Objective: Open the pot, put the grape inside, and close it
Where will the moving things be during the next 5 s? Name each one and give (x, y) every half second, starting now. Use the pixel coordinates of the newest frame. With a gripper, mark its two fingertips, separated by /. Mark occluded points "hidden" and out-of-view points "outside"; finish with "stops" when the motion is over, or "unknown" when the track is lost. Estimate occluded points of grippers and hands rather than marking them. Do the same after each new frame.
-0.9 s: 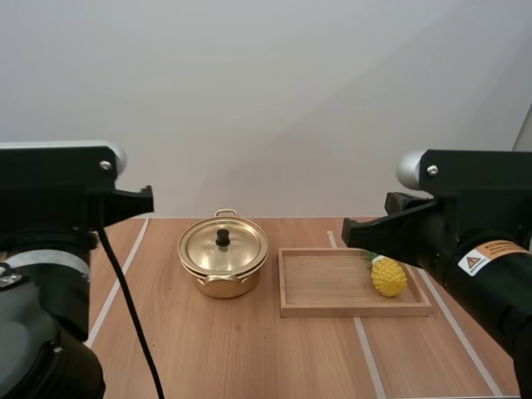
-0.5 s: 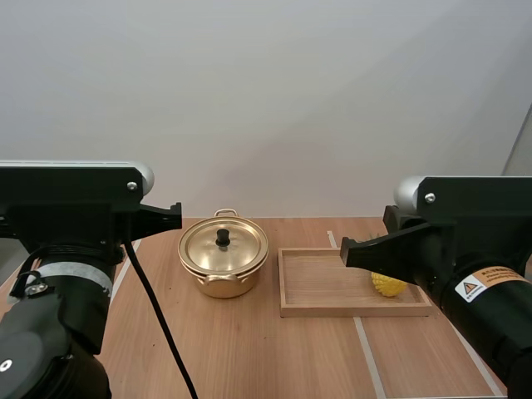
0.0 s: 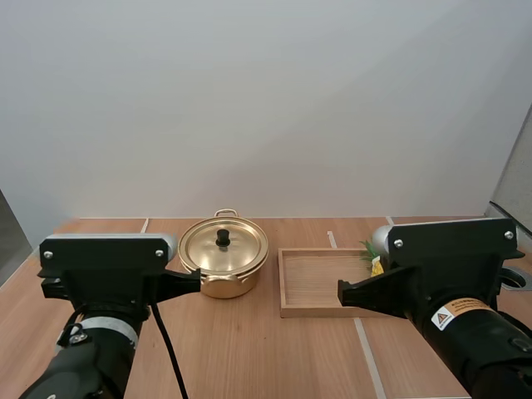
robot's left gripper: (139, 245)/(139, 245) (136, 252)/(137, 252) (160, 237)/(160, 237) (162, 234)/(162, 234) (165, 236)/(165, 236) (169, 258)/(169, 258) (161, 284)/(161, 284) stops
robot's right gripper: (389, 257)/(389, 257) (389, 260)/(389, 260) (375, 288)/(375, 288) (375, 297)/(375, 297) stops

